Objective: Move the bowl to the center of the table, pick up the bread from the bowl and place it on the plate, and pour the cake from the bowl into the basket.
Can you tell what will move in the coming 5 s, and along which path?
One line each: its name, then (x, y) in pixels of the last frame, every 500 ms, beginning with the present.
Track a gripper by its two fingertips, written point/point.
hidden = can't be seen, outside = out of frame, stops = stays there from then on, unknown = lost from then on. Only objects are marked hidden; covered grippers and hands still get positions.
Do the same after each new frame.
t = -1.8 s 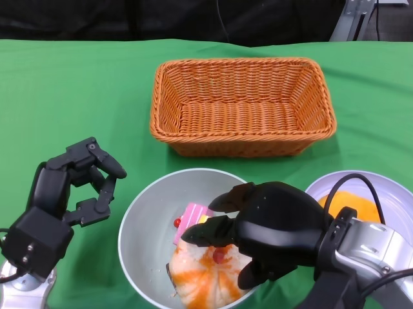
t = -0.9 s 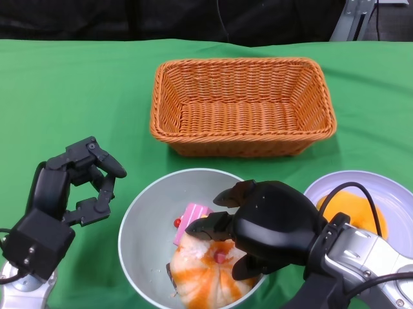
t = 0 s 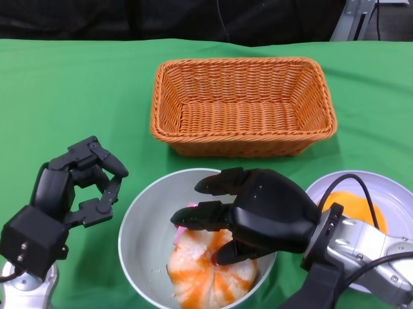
orange-striped ring bread: (212, 267) (212, 270) (208, 274) (204, 277) (203, 277) (203, 275) (203, 272) (204, 266) (203, 250) (195, 246) (185, 254)
right gripper: (216, 259)/(172, 220) (225, 267)/(174, 236) (218, 270)/(169, 243) (211, 273)/(165, 251) (206, 271)/(164, 252) (203, 265)/(167, 249) (201, 258)/(169, 245) (202, 250)/(172, 239) (203, 231)/(183, 222) (205, 211)/(193, 206) (210, 207)/(195, 199)

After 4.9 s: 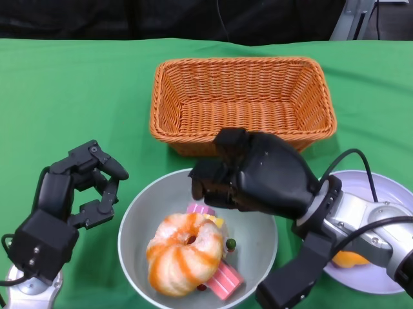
orange-striped ring bread: (185, 254) (185, 254) (185, 254) (184, 254) (182, 256) (183, 257) (180, 253) (177, 229) (179, 194) (208, 178) (285, 157)
left gripper: (114, 178)/(126, 176) (114, 178)/(125, 176) (115, 177)/(127, 175) (116, 177)/(129, 175) (117, 178)/(130, 177) (116, 180)/(130, 178) (115, 181)/(130, 180) (116, 183)/(129, 182) (112, 182)/(125, 180) (108, 180)/(123, 180) (102, 179)/(117, 177)
right gripper: (206, 200)/(197, 196) (225, 235)/(189, 212) (239, 269)/(182, 230) (231, 279)/(173, 242) (217, 280)/(168, 247) (208, 276)/(170, 252) (204, 271)/(168, 248) (206, 248)/(176, 227) (212, 218)/(182, 191) (240, 208)/(214, 176) (307, 196)/(290, 158)

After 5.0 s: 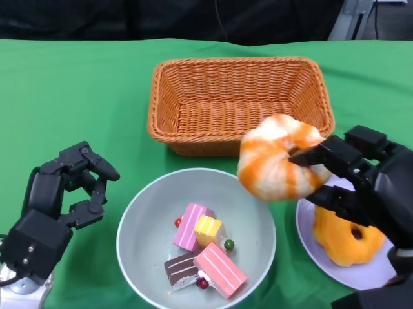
orange-striped ring bread: (285, 157) (352, 186) (373, 207) (359, 225) (355, 229) stops
lavender plate: (367, 232) (367, 232) (367, 232) (359, 229) (356, 228) stops
plain orange ring bread: (350, 228) (350, 228) (348, 228) (335, 223) (331, 221) stops
left gripper: (102, 179)/(117, 177) (93, 178)/(108, 176) (87, 176)/(102, 175) (84, 175)/(99, 173) (83, 175)/(98, 173) (84, 175)/(99, 173) (86, 177)/(101, 176) (94, 183)/(109, 172) (108, 194)/(125, 157) (115, 218)/(141, 163) (110, 260)/(155, 199)
right gripper: (307, 196)/(290, 158) (370, 224)/(360, 186) (390, 244)/(381, 208) (384, 264)/(372, 232) (384, 273)/(373, 234) (372, 266)/(378, 205) (357, 218)/(369, 153) (349, 178)/(358, 124) (348, 163)/(346, 136) (348, 152)/(341, 141) (351, 147)/(344, 136)

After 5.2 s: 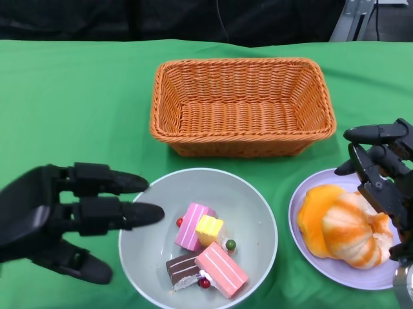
pale grey-blue bowl: (197, 240) (197, 240) (197, 240) (198, 241) (199, 242) (197, 232) (192, 215) (189, 196) (197, 166) (225, 117) (259, 72)
magenta cake slice: (193, 227) (193, 227) (193, 227) (193, 227) (194, 227) (191, 219) (187, 204) (185, 187) (193, 161) (219, 118) (249, 80)
yellow cake slice: (212, 233) (212, 233) (212, 233) (213, 234) (213, 235) (210, 224) (206, 206) (205, 186) (213, 156) (239, 108) (270, 63)
salmon-pink cake slice: (220, 270) (220, 270) (220, 270) (220, 271) (221, 273) (219, 260) (216, 240) (215, 220) (224, 189) (251, 136) (277, 83)
chocolate cake slice: (187, 270) (187, 270) (187, 270) (187, 270) (188, 270) (185, 261) (182, 246) (179, 230) (188, 204) (217, 156) hidden
left gripper: (108, 277)/(161, 214) (121, 304)/(169, 269) (118, 308)/(163, 286) (127, 308)/(172, 291) (140, 308)/(180, 302) (146, 295)/(174, 290) (149, 274)/(166, 269) (144, 259)/(158, 249) (153, 234)/(165, 219) (186, 189)/(194, 163) (221, 142)/(226, 101)
right gripper: (352, 145)/(346, 135) (346, 146)/(341, 134) (340, 148)/(335, 136) (336, 148)/(332, 137) (337, 148)/(332, 137) (336, 149)/(331, 139) (334, 152)/(328, 141) (330, 155)/(325, 144) (320, 164)/(315, 153) (299, 181)/(293, 169) (281, 197)/(277, 187)

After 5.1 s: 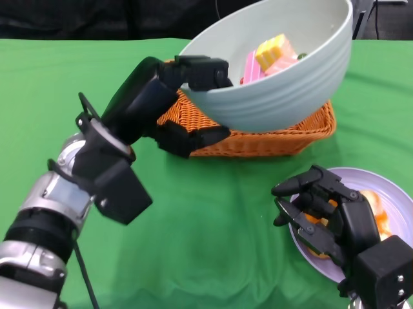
pale grey-blue bowl: (267, 63) (278, 52) (288, 45) (288, 49) (275, 47) (268, 45) (266, 40) (265, 37) (250, 22) (230, 21) (184, 77)
magenta cake slice: (256, 72) hidden hidden hidden hidden hidden hidden hidden hidden (205, 95) hidden
yellow cake slice: (276, 54) hidden hidden hidden hidden hidden hidden hidden hidden (226, 96) hidden
salmon-pink cake slice: (283, 73) hidden hidden hidden hidden hidden (193, 120) (193, 120) (193, 120) (193, 120) hidden
left gripper: (228, 132)/(233, 89) (255, 113)/(251, 67) (277, 93)/(263, 47) (273, 72)/(248, 35) (254, 56)/(230, 32) (244, 46)/(222, 30) (243, 40)/(220, 27) (242, 43)/(219, 26) (231, 50)/(207, 15) (213, 71)/(190, 23) (166, 149)/(156, 107)
right gripper: (277, 200)/(274, 191) (266, 216)/(262, 207) (256, 229)/(252, 221) (254, 232)/(250, 224) (254, 235)/(250, 226) (254, 239)/(250, 230) (254, 239)/(250, 231) (253, 239)/(249, 231) (252, 236)/(249, 228) (255, 231)/(252, 222) (269, 212)/(267, 202)

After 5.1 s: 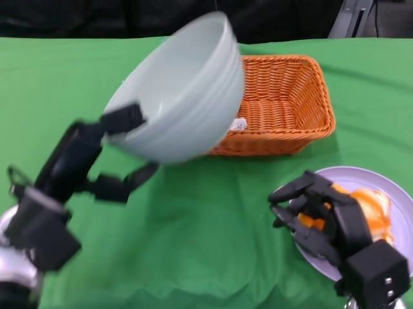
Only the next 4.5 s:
pale grey-blue bowl: (175, 88) (162, 138) (154, 184) (168, 213) (192, 220) (204, 217) (206, 213) stops
left gripper: (157, 165)/(149, 124) (136, 209)/(142, 186) (120, 250)/(138, 242) (126, 275)/(146, 268) (150, 278)/(167, 274) (168, 278)/(184, 275) (170, 282)/(201, 259) (171, 308)/(219, 234) (181, 305)/(218, 210) (192, 234)/(197, 157)
right gripper: (272, 208)/(270, 198) (286, 187)/(283, 177) (298, 169)/(295, 159) (298, 166)/(295, 156) (295, 167)/(291, 155) (294, 169)/(289, 158) (292, 173)/(287, 162) (290, 174)/(286, 163) (289, 176)/(284, 166) (286, 179)/(281, 169)

